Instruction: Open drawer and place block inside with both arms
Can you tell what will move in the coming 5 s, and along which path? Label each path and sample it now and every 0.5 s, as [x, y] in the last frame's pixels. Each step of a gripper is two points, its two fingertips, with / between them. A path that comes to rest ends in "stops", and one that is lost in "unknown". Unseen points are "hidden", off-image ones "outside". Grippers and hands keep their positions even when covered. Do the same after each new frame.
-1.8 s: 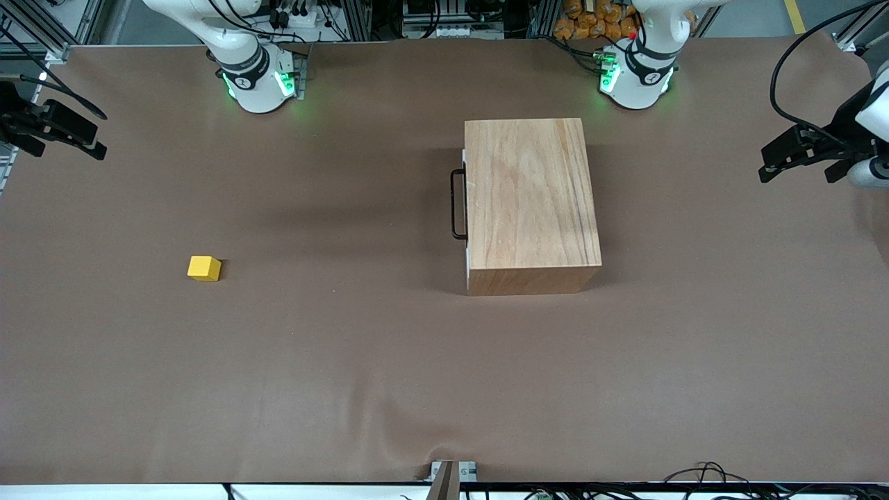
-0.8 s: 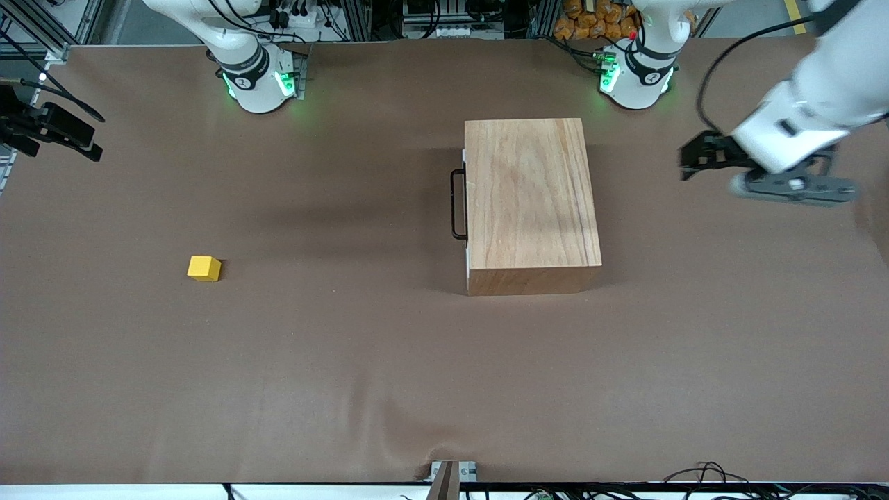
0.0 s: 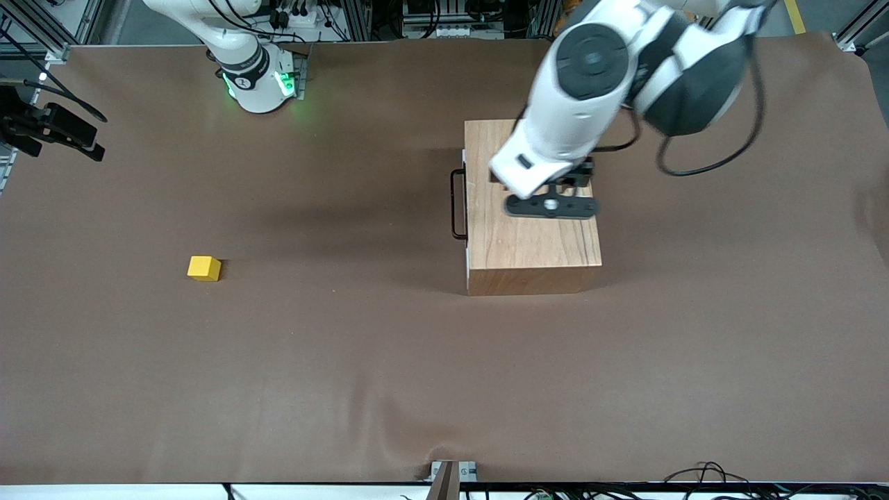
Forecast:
wooden drawer with black handle: [520, 206] [520, 206] [520, 206] [520, 206] [520, 206] [520, 206] [520, 206] [517, 206] [510, 206] [503, 206] [494, 206]
robot's left gripper: [505, 185]/[557, 187] [449, 188]/[496, 182] [423, 183]/[464, 174] [410, 186]/[449, 176] [417, 195]/[454, 185] [422, 200]/[457, 191] [422, 204]/[457, 195] [416, 207]/[452, 198] [407, 207]/[443, 200] [398, 205]/[435, 199] [387, 202]/[424, 198]

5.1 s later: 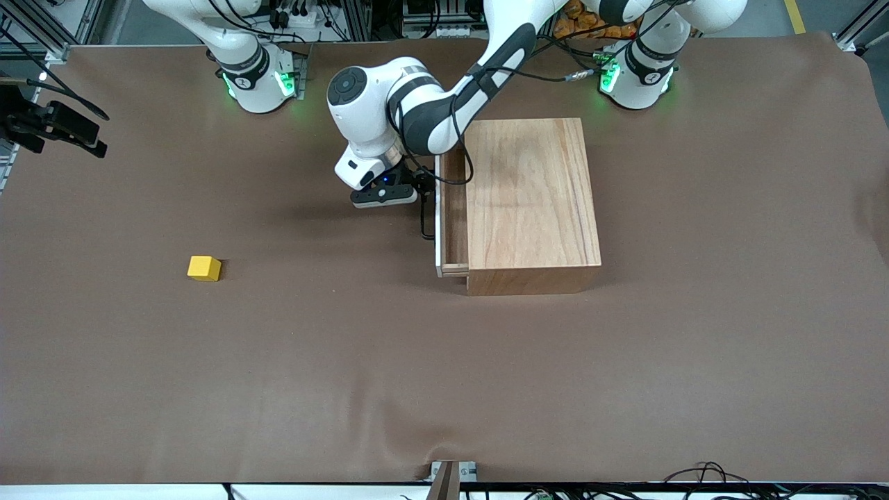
wooden drawer with black handle: [492, 206] [488, 206] [485, 206] [480, 206] [470, 206] [460, 206] stops
robot's left gripper: [385, 202]/[422, 198] [380, 202]/[417, 199] [377, 203]/[414, 200] [372, 203]/[410, 201] [362, 202]/[401, 201] [351, 194]/[389, 196] [341, 181]/[385, 182] [415, 183]/[468, 174] [547, 180]/[607, 173] [658, 152]/[720, 148] [755, 147]/[820, 144]
robot's right gripper: [45, 148]/[103, 152] [45, 147]/[103, 151] [45, 147]/[103, 151] [45, 147]/[103, 151] [45, 147]/[103, 151] [45, 147]/[103, 151] [50, 153]/[107, 157] [84, 188]/[136, 193] [147, 235]/[188, 240] [161, 251]/[196, 255] [186, 262]/[219, 265]

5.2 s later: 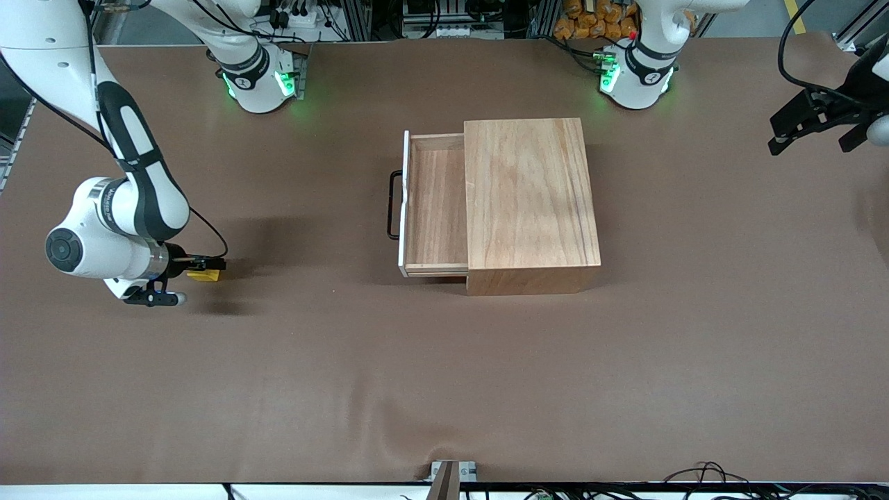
yellow block: [204, 269] [200, 269] [197, 268] [198, 268] [202, 266] [249, 255] [351, 222] [417, 212] [428, 217] stops
robot's left gripper: [775, 150]/[840, 146] [781, 152]/[844, 145] [775, 154]/[836, 148] [771, 166]/[832, 160] [777, 174]/[838, 168] [777, 176]/[838, 170] [778, 178]/[839, 171] [776, 178]/[837, 171] [777, 178]/[838, 171] [778, 178]/[838, 171] [785, 179]/[845, 171]
robot's right gripper: [188, 264]/[221, 265] [182, 265]/[215, 263] [178, 267]/[210, 261] [181, 267]/[203, 261] [186, 263]/[205, 258] [235, 252]/[256, 251] [344, 210]/[369, 213] [412, 202]/[436, 204] [413, 208]/[441, 213] [380, 210]/[424, 220] [242, 253]/[281, 272]

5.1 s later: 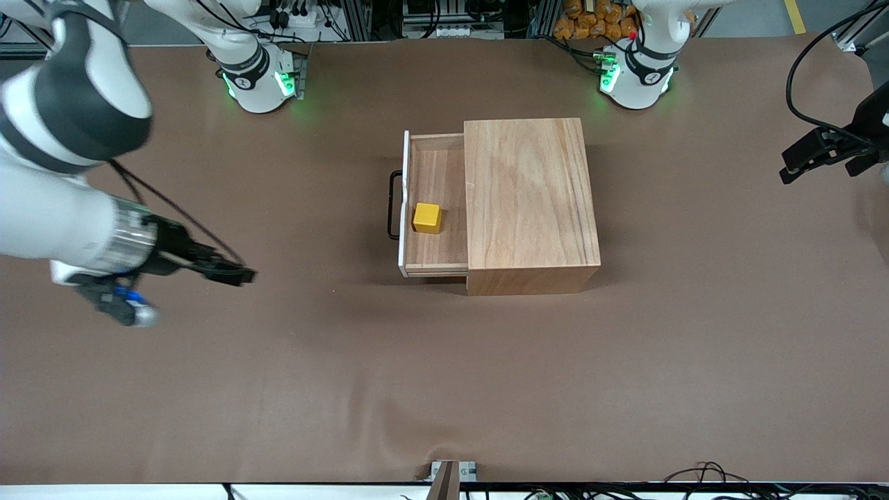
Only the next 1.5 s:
robot's right gripper: [212, 254]/[249, 275] [80, 204]/[133, 213] [32, 146]/[89, 153] [57, 150]/[116, 148]

